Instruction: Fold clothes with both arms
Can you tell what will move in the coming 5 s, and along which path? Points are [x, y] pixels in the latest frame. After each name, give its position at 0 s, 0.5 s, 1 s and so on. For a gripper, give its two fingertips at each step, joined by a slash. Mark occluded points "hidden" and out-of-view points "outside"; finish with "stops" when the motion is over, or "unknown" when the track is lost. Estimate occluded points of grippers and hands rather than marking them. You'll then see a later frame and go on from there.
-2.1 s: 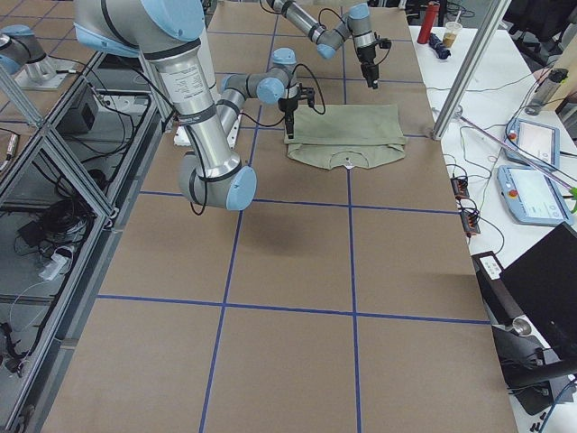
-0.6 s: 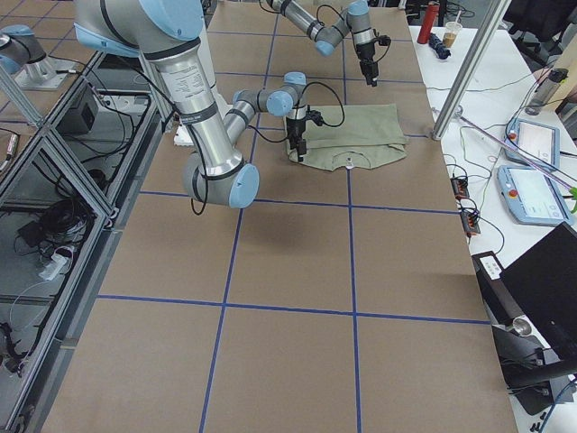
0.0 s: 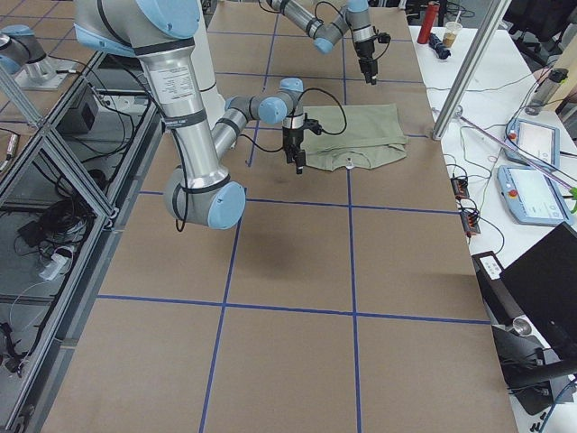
robot's left gripper: [368, 84]/[373, 86] [367, 83]/[373, 84] [363, 80]/[368, 81] [361, 77]/[366, 78] [360, 76]/[365, 78] [357, 72]/[361, 73] stops
robot's right gripper: [290, 164]/[299, 174] [296, 150]/[300, 161] [326, 143]/[330, 153] [359, 157]/[365, 167] [357, 145]/[361, 158] [335, 142]/[330, 157] [330, 155]/[317, 171] [326, 156]/[311, 170] [317, 158]/[302, 171] [313, 161]/[300, 172] [307, 166]/[305, 168]

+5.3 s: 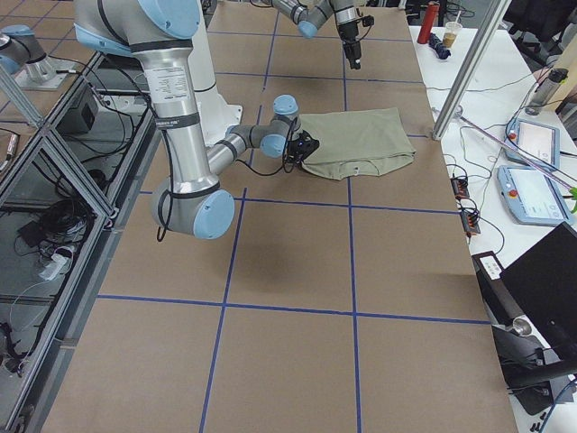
olive green shirt: [351, 143] [333, 146] [326, 146] [324, 147] [322, 147] [321, 147] [321, 146] [311, 145] [305, 144] [310, 142] [314, 141]
robot's left gripper: [352, 70]/[357, 71] [325, 84]/[331, 84] [290, 97]/[296, 97] [275, 104]/[281, 106] [268, 108]/[273, 111] [270, 110]/[273, 112] [278, 104]/[278, 104] [258, 101]/[259, 101] [243, 97]/[243, 97] [253, 86]/[254, 86] [294, 78]/[295, 78]
robot's right gripper: [301, 163]/[300, 164] [274, 149]/[273, 150] [262, 146]/[261, 147] [262, 146]/[261, 147] [262, 146]/[261, 147] [262, 146]/[261, 147] [261, 146]/[260, 147] [255, 141]/[254, 142] [250, 137]/[249, 138] [264, 128]/[263, 129] [302, 124]/[301, 125]

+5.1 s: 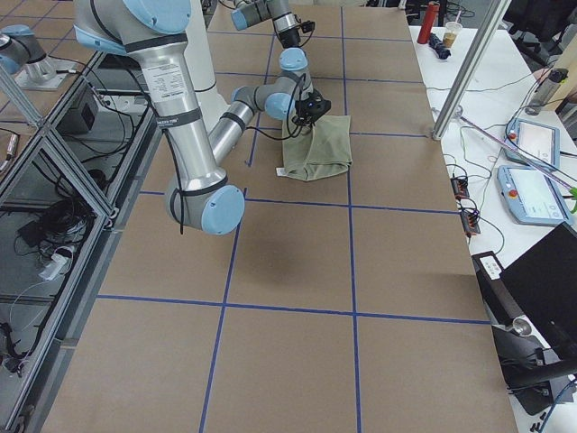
robot's left gripper: [304, 79]/[304, 79] [329, 92]/[329, 92] [350, 98]/[353, 99] [362, 91]/[366, 94] [360, 57]/[359, 60] [342, 20]/[339, 24] outside/[336, 3] outside outside stops
robot's right gripper: [312, 127]/[311, 128] [334, 140]/[333, 141] [354, 147]/[351, 150] [381, 154]/[373, 170] [386, 182]/[383, 202] [376, 221]/[378, 246] [334, 253]/[336, 281] [320, 267]/[321, 296] stops

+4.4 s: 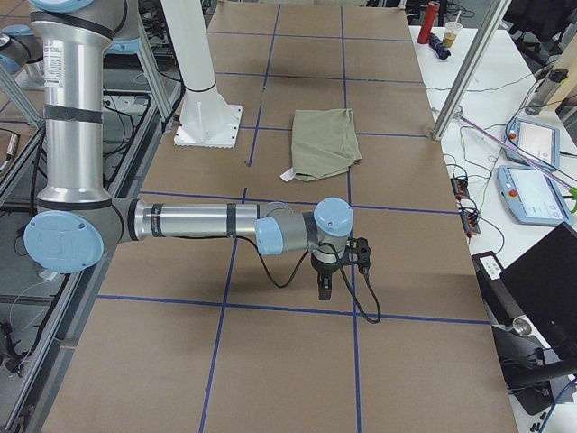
robot's right gripper: [322, 266]/[323, 295] [322, 268]/[323, 297] [319, 270]/[319, 300] [318, 268]/[318, 298] [323, 268]/[323, 297] [327, 265]/[328, 294] [331, 261]/[332, 290] [337, 256]/[339, 285] stops

